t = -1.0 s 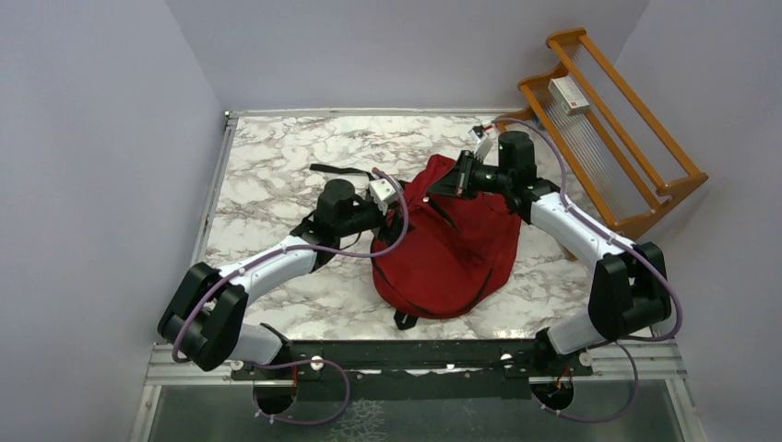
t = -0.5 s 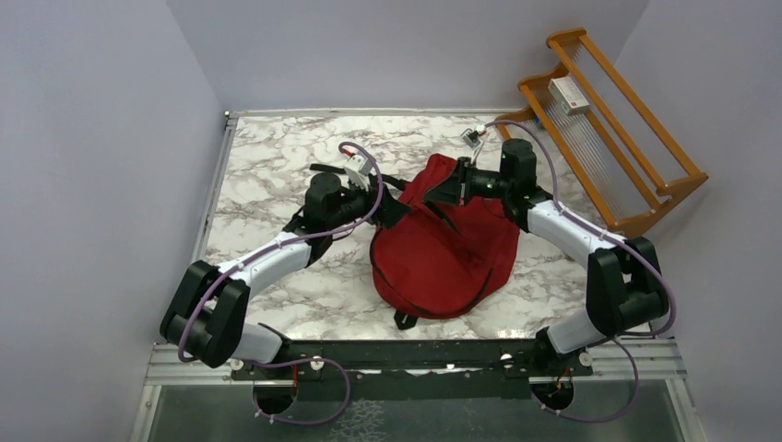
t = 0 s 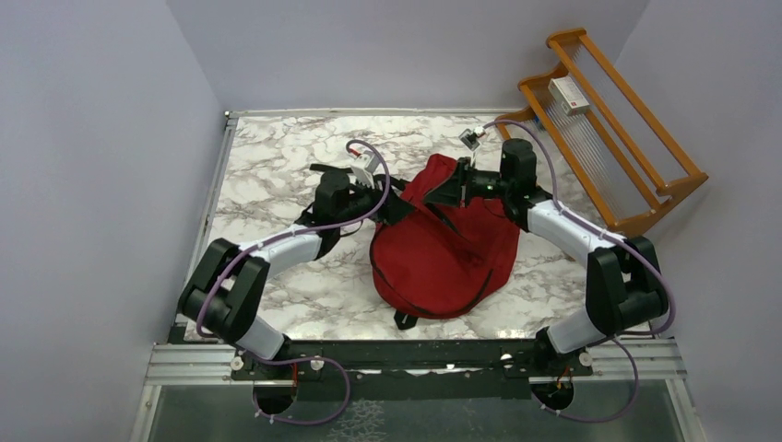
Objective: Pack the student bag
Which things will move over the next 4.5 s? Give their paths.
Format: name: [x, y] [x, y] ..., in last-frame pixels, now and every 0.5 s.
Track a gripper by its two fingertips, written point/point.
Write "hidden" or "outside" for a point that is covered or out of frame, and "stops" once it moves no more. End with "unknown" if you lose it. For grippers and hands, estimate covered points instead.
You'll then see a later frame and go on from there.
red backpack: [445, 242] [445, 242] [445, 242] [445, 242] [442, 241] [430, 237] [420, 226] [418, 216] [395, 191] [395, 190]
robot's left gripper: [400, 200]/[414, 206] [412, 201]/[421, 208] [418, 207]/[422, 212] [418, 207]/[418, 207] [411, 202]/[411, 202] [394, 194]/[394, 194] [383, 176]/[383, 176] [389, 158]/[389, 158] [359, 111]/[376, 117] [304, 141]/[336, 138]
robot's right gripper: [424, 198]/[424, 198] [428, 200]/[428, 200] [429, 200]/[429, 200] [437, 203]/[437, 203] [445, 207]/[445, 207] [460, 221]/[460, 221] [473, 228]/[473, 228] [468, 227]/[468, 227] [476, 205]/[487, 208] [489, 193]/[518, 198]

